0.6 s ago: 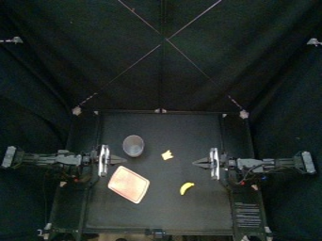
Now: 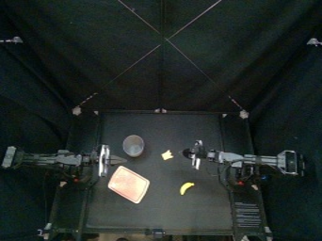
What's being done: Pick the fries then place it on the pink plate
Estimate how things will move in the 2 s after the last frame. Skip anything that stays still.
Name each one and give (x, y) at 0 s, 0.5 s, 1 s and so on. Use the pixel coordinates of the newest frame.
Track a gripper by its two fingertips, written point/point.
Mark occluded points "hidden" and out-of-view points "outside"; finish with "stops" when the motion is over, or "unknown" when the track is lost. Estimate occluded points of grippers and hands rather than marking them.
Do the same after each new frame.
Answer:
right gripper: (179, 153)/(179, 152) (171, 158)/(171, 145) (168, 161)/(166, 149) (166, 161)/(166, 151) (166, 159)/(165, 153)

